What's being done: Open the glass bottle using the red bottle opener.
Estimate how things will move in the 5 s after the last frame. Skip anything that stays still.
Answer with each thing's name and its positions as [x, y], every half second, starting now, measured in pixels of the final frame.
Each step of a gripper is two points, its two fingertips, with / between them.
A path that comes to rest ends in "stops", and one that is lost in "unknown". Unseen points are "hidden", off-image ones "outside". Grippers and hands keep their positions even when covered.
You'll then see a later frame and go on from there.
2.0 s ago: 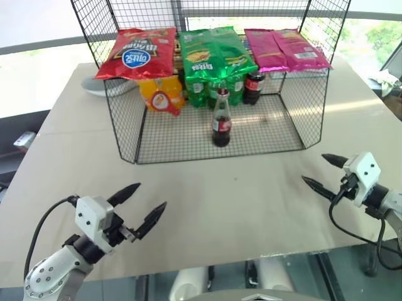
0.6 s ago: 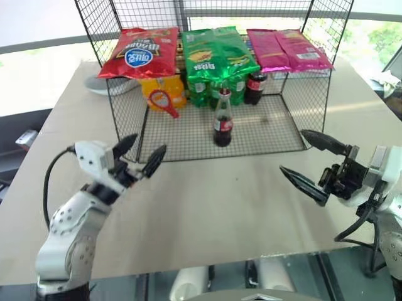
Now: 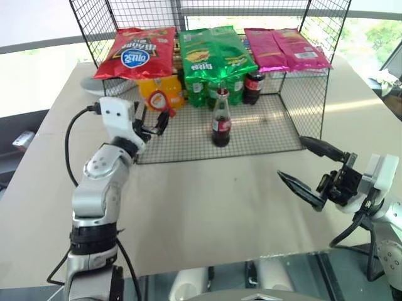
red bottle opener: [161, 103] [162, 103] [162, 103] [161, 102] [161, 102] [168, 103] [178, 139] [210, 153] [215, 166] [221, 173] [227, 180]
left gripper: [143, 102]/[168, 108] [157, 102]/[163, 100] [158, 102]/[163, 99] [159, 101]/[163, 98] [160, 101]/[164, 98] [170, 104]/[173, 101] [178, 137]/[181, 135] [209, 151]/[212, 149] [215, 165]/[218, 163] [209, 160]/[212, 165] [203, 156]/[207, 166]
right gripper: [299, 137]/[277, 171] [304, 140]/[280, 171] [304, 139]/[280, 170] [305, 138]/[280, 169] [305, 138]/[280, 169] [303, 140]/[278, 170] [262, 149]/[244, 177] [222, 170]/[217, 191] [223, 170]/[215, 191] [226, 177]/[221, 191] [229, 184]/[226, 191]

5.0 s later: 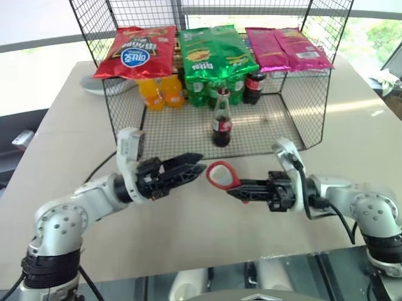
red bottle opener: [227, 180] [266, 170] [274, 174] [275, 163] [273, 154] [266, 147] [256, 140] [246, 124] [239, 132] [238, 133] [235, 131]
glass cola bottle: [222, 121] [223, 121] [224, 121] [225, 145] [226, 154] stops
red bottle cap: [223, 91] [225, 91] [224, 90] [223, 114] [228, 127] stops
left gripper: [203, 156]/[207, 166] [210, 117]/[230, 133] [220, 111]/[238, 122] [224, 133]/[239, 149] [228, 139]/[245, 161] [229, 137]/[245, 159] [227, 137]/[242, 154] stops
right gripper: [229, 184]/[226, 191] [267, 173]/[263, 179] [275, 176]/[270, 181] [276, 165]/[271, 170] [275, 157]/[269, 161] [269, 149]/[264, 155] [260, 141]/[255, 148] [251, 122]/[247, 129] [246, 129]/[242, 136] [244, 129]/[241, 137] [241, 126]/[239, 135]

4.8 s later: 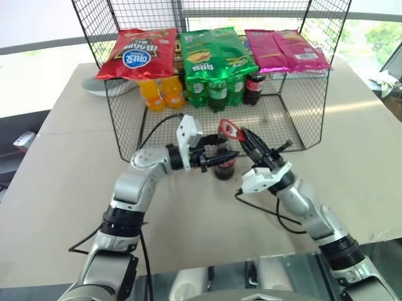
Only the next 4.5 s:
red bottle opener: [235, 132] [236, 130] [233, 129] [236, 127] [245, 117] [259, 126] [271, 162] [274, 176] stops
red bottle cap: [225, 129] [225, 129] [224, 128] [227, 127] hidden hidden hidden hidden [200, 142] [200, 142]
left gripper: [227, 137]/[240, 153] [227, 137]/[240, 153] [226, 137]/[240, 152] [229, 137]/[242, 154] [231, 137]/[243, 154] [231, 137]/[244, 154] [231, 137]/[245, 155] [230, 137]/[244, 157] [209, 136]/[221, 163] [154, 192]/[175, 212]
right gripper: [241, 127]/[238, 136] [241, 124]/[240, 132] [238, 121]/[239, 129] [241, 118]/[243, 127] [250, 109]/[251, 119] [266, 121]/[260, 130] [278, 159]/[262, 167] [297, 166]/[277, 181] [298, 157]/[277, 178] [334, 171]/[312, 191]

